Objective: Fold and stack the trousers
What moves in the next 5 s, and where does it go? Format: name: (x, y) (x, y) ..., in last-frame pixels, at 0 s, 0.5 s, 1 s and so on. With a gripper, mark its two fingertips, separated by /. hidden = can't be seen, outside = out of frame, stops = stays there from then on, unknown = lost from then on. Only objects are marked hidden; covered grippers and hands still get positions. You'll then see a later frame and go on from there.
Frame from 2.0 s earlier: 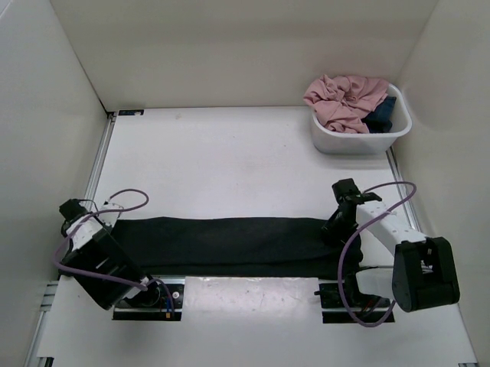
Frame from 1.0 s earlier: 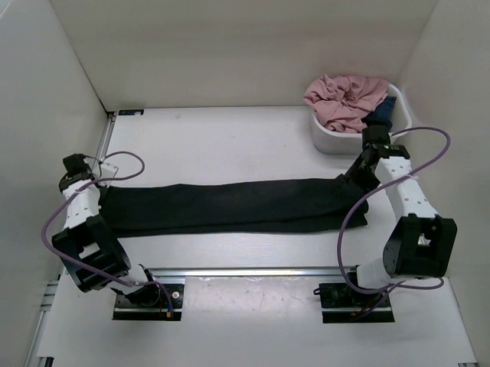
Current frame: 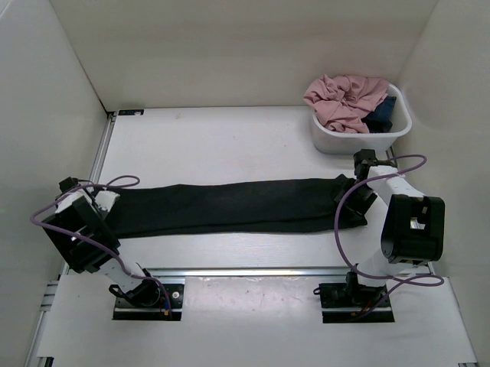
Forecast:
black trousers: (236, 207) (232, 206) (231, 206) (226, 206) (227, 203) (236, 211) (237, 212) (237, 214) (243, 215) (250, 216) (249, 221)
robot's left gripper: (94, 240)/(94, 240) (82, 212)/(82, 212) (84, 214)/(84, 214) (77, 183)/(77, 183) (76, 161)/(77, 162) (87, 239)/(87, 239) (84, 241)/(92, 245) (83, 243)/(95, 248) (79, 231)/(100, 239) (115, 218)/(133, 225) (145, 221)/(160, 230)
robot's right gripper: (338, 211)/(349, 220) (340, 209)/(352, 218) (342, 205)/(355, 215) (354, 203)/(354, 203) (356, 203)/(356, 203) (356, 217)/(356, 217) (351, 205)/(369, 224) (348, 221)/(354, 231) (378, 219)/(380, 222) (329, 171)/(333, 171) (277, 215)/(280, 215)

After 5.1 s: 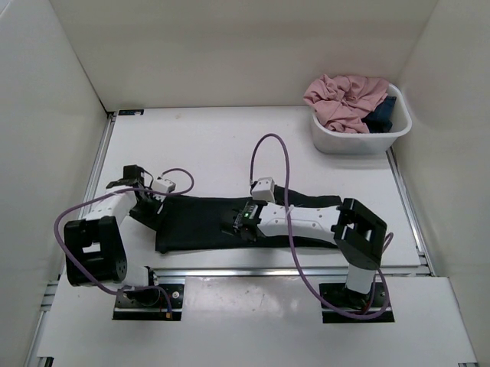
black trousers: (248, 222) (239, 228) (236, 230) (236, 230) (236, 230) (245, 228) (253, 227) (251, 227) (249, 228) (257, 223) (277, 197)
robot's left gripper: (145, 221)/(160, 230) (144, 222)/(160, 230) (143, 223)/(159, 230) (142, 222)/(158, 230) (140, 223)/(156, 231) (137, 221)/(154, 230) (151, 192)/(169, 201) (183, 220)/(185, 222) (178, 190)/(188, 197) (190, 239)/(196, 247) (215, 201)/(221, 208)
robot's right gripper: (277, 216)/(280, 216) (256, 232)/(259, 231) (218, 240)/(238, 225) (260, 224)/(261, 224) (310, 215)/(333, 226) (314, 235)/(314, 236) (347, 170)/(347, 170) (259, 184)/(259, 184) (282, 174)/(282, 174) (299, 176)/(299, 176) (329, 147)/(329, 147)

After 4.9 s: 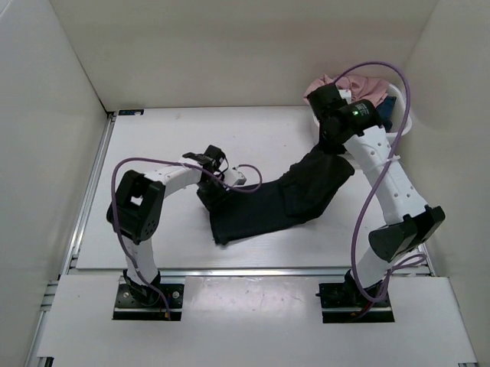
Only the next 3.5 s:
black trousers: (279, 198) (268, 196) (263, 194) (250, 196) (243, 198) stops
robot's left gripper: (210, 206)/(216, 214) (222, 190)/(227, 196) (195, 175)/(205, 179) (181, 179)/(192, 181) (193, 157)/(205, 166) (202, 192)/(213, 200) (148, 124)/(173, 137) (98, 194)/(129, 194)
robot's right gripper: (333, 152)/(333, 152) (261, 164)/(261, 164) (239, 163)/(239, 163) (204, 186)/(219, 186) (258, 180)/(259, 180) (280, 202)/(280, 202) (324, 160)/(351, 171) (353, 195)/(384, 208)

